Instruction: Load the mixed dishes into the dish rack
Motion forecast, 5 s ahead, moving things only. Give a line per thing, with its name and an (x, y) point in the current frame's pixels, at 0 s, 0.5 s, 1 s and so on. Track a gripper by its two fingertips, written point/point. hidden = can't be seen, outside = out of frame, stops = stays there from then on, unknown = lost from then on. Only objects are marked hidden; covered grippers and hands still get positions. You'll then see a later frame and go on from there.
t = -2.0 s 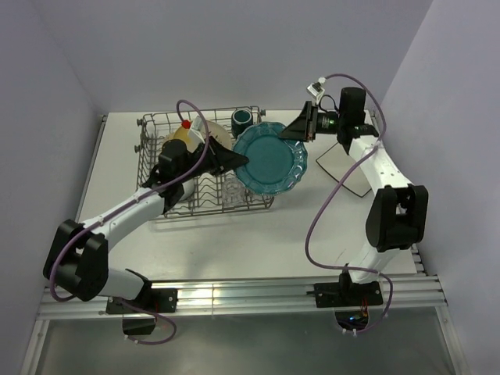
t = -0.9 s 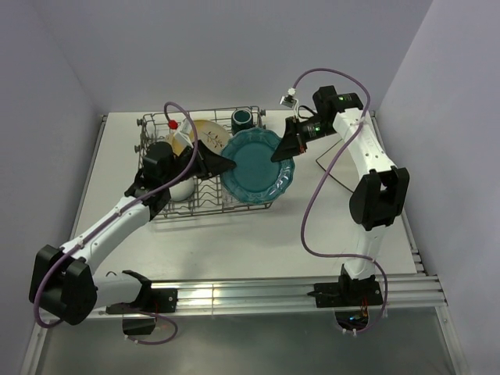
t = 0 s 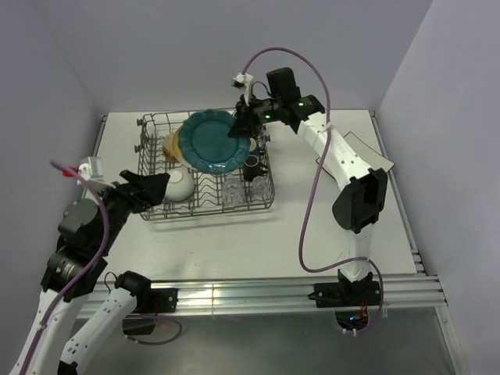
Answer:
teal scalloped plate: (213, 141) (199, 144) (200, 149) stops
robot's left gripper: (145, 180)/(167, 173) (139, 196)/(161, 187) (140, 197)/(162, 187) stops
robot's right gripper: (229, 134)/(230, 131) (211, 137)/(212, 133) (209, 139)/(209, 136) (209, 143)/(209, 139) (209, 145)/(209, 141) (209, 144)/(210, 141) (212, 143)/(213, 140) stops

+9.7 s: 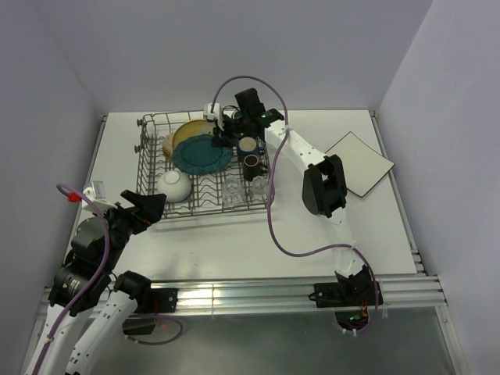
teal scalloped plate: (202, 155) (202, 154) (203, 153) (206, 149) (201, 139) (204, 150) (203, 156) (203, 158) stops
robot's right gripper: (211, 146)/(211, 143) (211, 146)/(211, 142) (215, 146)/(216, 142) (218, 142)/(218, 139) (214, 133)/(215, 131) (215, 142)/(216, 139) (214, 149)/(214, 146) stops

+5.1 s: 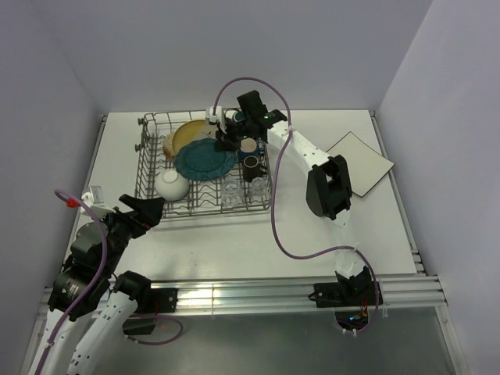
robot's right gripper: (214, 152)/(214, 148) (212, 152)/(212, 149) (215, 154)/(215, 150) (220, 154)/(220, 151) (221, 159)/(221, 153) (221, 162)/(222, 154) (221, 158)/(222, 145) (224, 146)/(227, 133) (278, 130)/(287, 122) (339, 166)/(353, 173) (360, 187)/(369, 199)

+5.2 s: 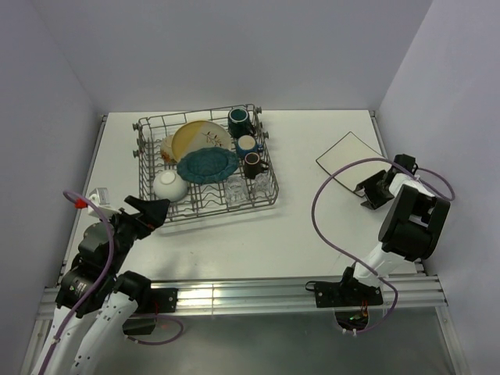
white square plate: (355, 163) (355, 163) (352, 161) (327, 159) (305, 157) (305, 156) (305, 155) (304, 154) (306, 152) (311, 150) (315, 149)
robot's left gripper: (148, 211)/(167, 200) (151, 210)/(169, 198) (152, 209)/(170, 197) (153, 208)/(171, 196) (153, 208)/(171, 196) (154, 208)/(171, 196) (157, 205)/(173, 193) (165, 197)/(181, 186) (192, 181)/(205, 171) (247, 160)/(266, 155) (288, 163)/(307, 154)
robot's right gripper: (356, 191)/(363, 204) (355, 187)/(359, 198) (355, 188)/(357, 195) (332, 185)/(334, 190) (317, 183)/(320, 188) (327, 175)/(333, 186) (319, 175)/(322, 180) (317, 176)/(318, 178) (322, 164)/(322, 165) (324, 161)/(324, 162) (325, 161)/(325, 162)

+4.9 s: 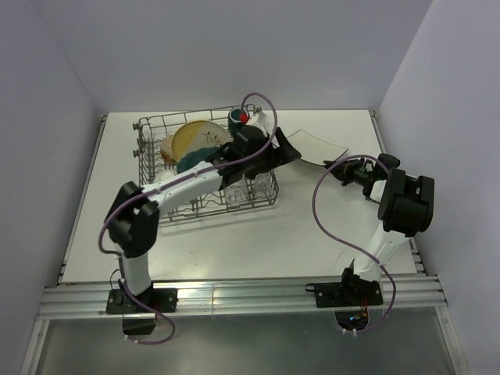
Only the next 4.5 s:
white square plate: (314, 148) (317, 149) (318, 150) (321, 147) (324, 143) (320, 137) (313, 127) (293, 121) (260, 120) (244, 140)
robot's left gripper: (280, 162)/(299, 155) (297, 166)/(312, 153) (302, 167)/(312, 156) (309, 153)/(310, 152) (310, 154)/(311, 152) (307, 144)/(309, 143) (298, 139)/(300, 138) (286, 120)/(288, 119) (239, 131)/(240, 131) (222, 159)/(224, 159)
robot's right gripper: (324, 161)/(324, 163) (326, 161)/(326, 162) (326, 163)/(326, 164) (326, 164)/(326, 165) (326, 166)/(326, 169) (328, 158)/(327, 167) (329, 150)/(336, 159) (335, 136)/(354, 124) (317, 98)/(325, 86) (268, 107)/(262, 113)

